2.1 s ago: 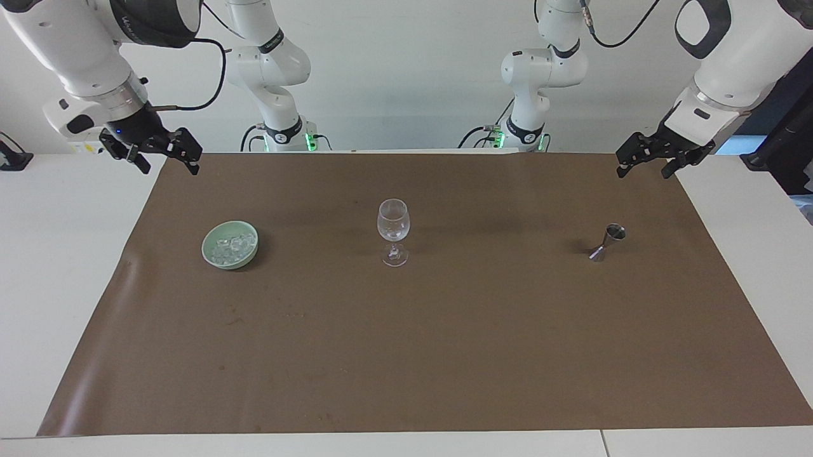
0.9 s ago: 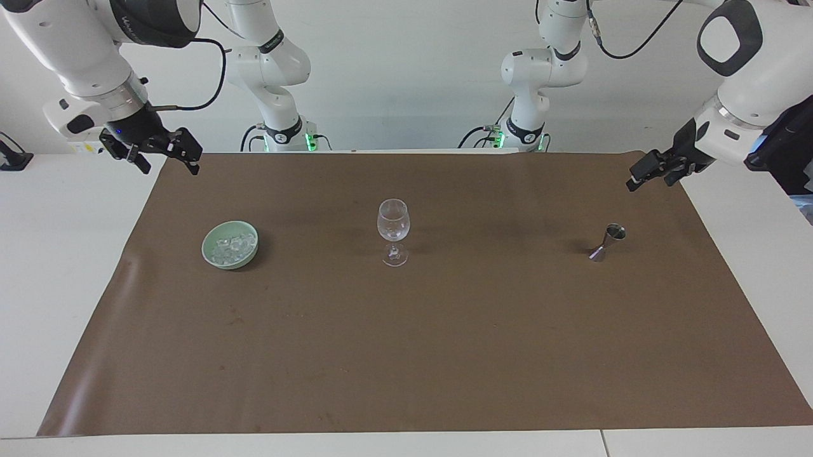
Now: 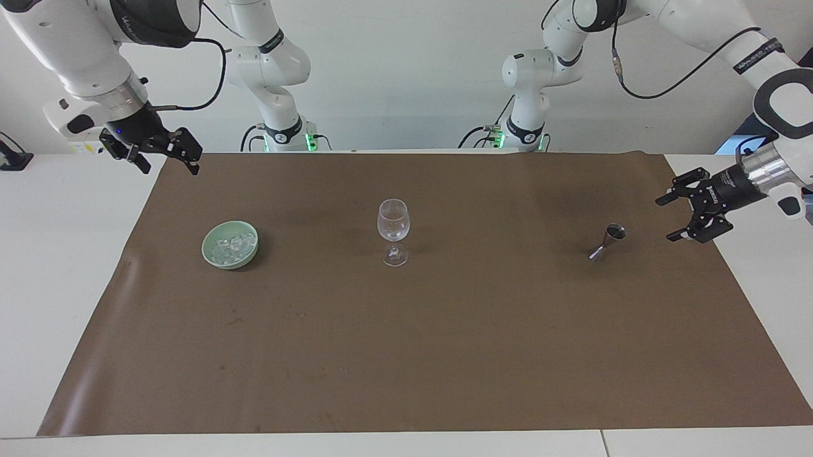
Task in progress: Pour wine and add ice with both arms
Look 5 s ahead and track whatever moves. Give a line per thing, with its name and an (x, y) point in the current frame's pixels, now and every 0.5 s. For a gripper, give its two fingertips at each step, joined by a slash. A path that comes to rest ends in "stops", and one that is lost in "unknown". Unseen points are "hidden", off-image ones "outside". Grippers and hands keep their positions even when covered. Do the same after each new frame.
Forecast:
steel jigger: (607, 242) (607, 242) (607, 242) (607, 242) (607, 242) (607, 242) (607, 242) (609, 242) (613, 241) (615, 229) (591, 214)
robot's left gripper: (670, 239)/(662, 206) (683, 259)/(663, 226) (662, 247)/(640, 219) (639, 245)/(611, 223) (625, 258)/(595, 238) (625, 259)/(597, 241) (619, 261)/(593, 245) (611, 258)/(604, 253) (616, 257)/(608, 252) (624, 246)/(616, 241) (596, 228)/(588, 223)

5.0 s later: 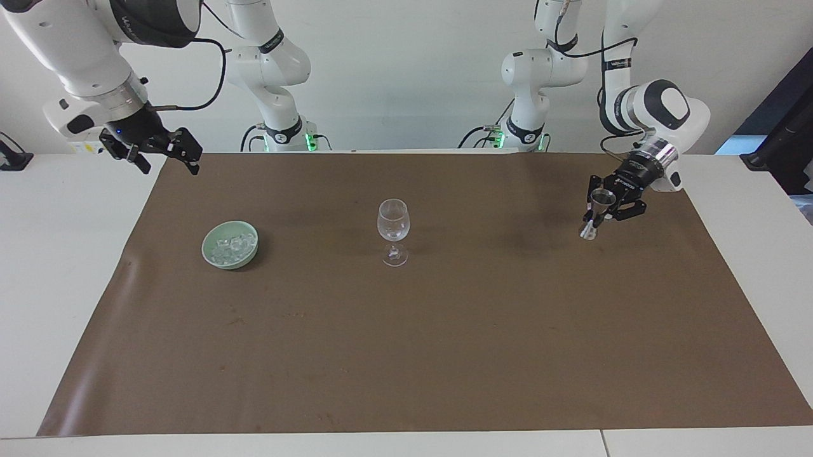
steel jigger: (596, 215) (523, 206) (465, 197) (444, 202) (428, 210) (421, 212) (416, 211) (414, 211) (414, 211) (418, 211) (422, 213)
robot's left gripper: (600, 229)/(592, 224) (525, 221)/(518, 215) (462, 208)/(456, 203) (443, 211)/(438, 206) (424, 223)/(420, 218) (418, 223)/(416, 219) (414, 221)/(413, 217) (412, 220)/(413, 217) (411, 219)/(413, 217) (414, 221)/(416, 219) (418, 222)/(421, 221)

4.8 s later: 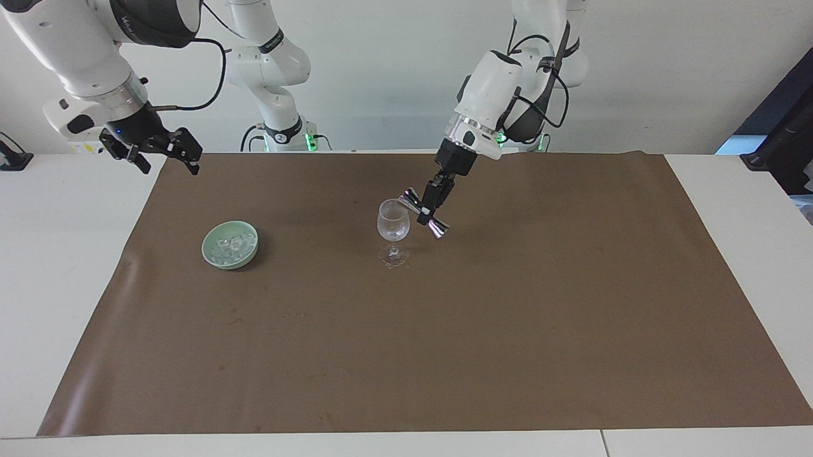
steel jigger: (423, 213) (420, 212) (419, 211) (418, 212) (427, 219) (456, 234) (508, 246) (561, 250) (605, 253) (623, 258) (628, 263)
robot's left gripper: (420, 223)/(423, 222) (416, 221)/(420, 220) (414, 219)/(420, 219) (412, 219)/(417, 219) (420, 227)/(425, 226) (453, 244)/(454, 240) (507, 259)/(503, 253) (569, 269)/(562, 262) (611, 267)/(603, 261) (635, 274)/(627, 269) (636, 279)/(628, 275)
robot's right gripper: (149, 170)/(194, 171) (149, 170)/(194, 171) (149, 170)/(194, 171) (149, 170)/(194, 171) (149, 170)/(194, 171) (149, 170)/(194, 171) (149, 170)/(194, 171) (161, 174)/(206, 175) (195, 228)/(230, 225) (209, 242)/(236, 239) (216, 244)/(239, 241)

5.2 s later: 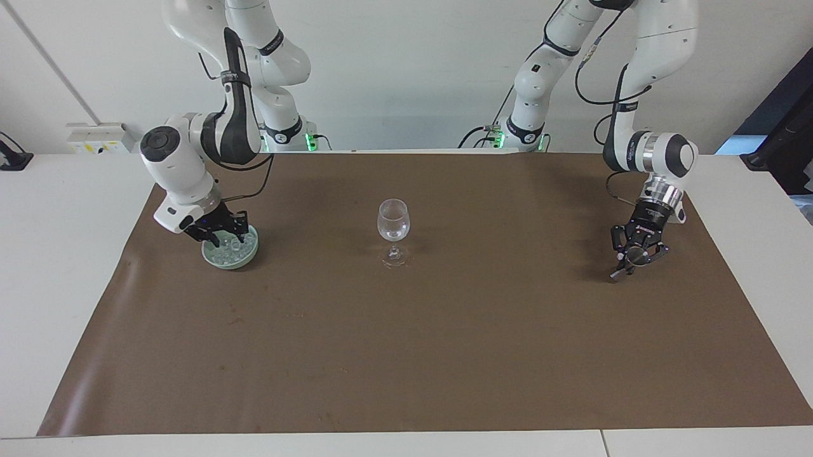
clear ice cube: (235, 244) (235, 244) (235, 244) (235, 244) (235, 244) (232, 245) (231, 244) (232, 238) (261, 216) (359, 193) (401, 197)
robot's left gripper: (634, 279)/(625, 275) (626, 276)/(618, 273) (625, 275)/(615, 271) (644, 271)/(607, 257) (639, 265)/(603, 250) (635, 256)/(605, 237) (661, 248)/(644, 226) (665, 249)/(666, 227) (605, 245)/(633, 231) (600, 211)/(638, 205) (618, 189)/(659, 186)
robot's right gripper: (217, 246)/(240, 242) (216, 247)/(237, 243) (218, 247)/(239, 243) (220, 250)/(240, 246) (223, 250)/(239, 247) (227, 250)/(236, 248) (227, 248)/(235, 246) (228, 244)/(237, 242) (258, 220)/(268, 218) (355, 198)/(365, 196) (397, 204)/(407, 202)

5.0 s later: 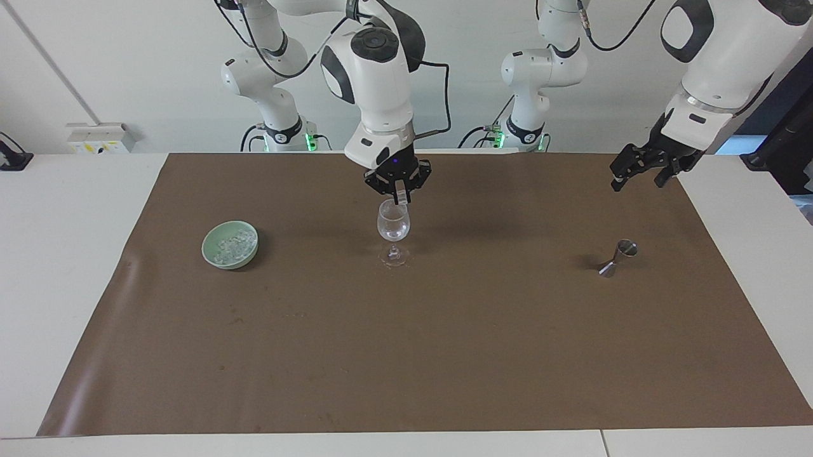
clear ice cube: (401, 197) (395, 200) (393, 203) (393, 219) (394, 227) stops
robot's right gripper: (397, 203)/(407, 202) (389, 209)/(398, 207) (388, 206)/(398, 204) (386, 206)/(400, 204) (378, 203)/(394, 201) (339, 199)/(371, 198) (246, 175)/(292, 174) (190, 168)/(236, 169) (172, 166)/(218, 168) stops

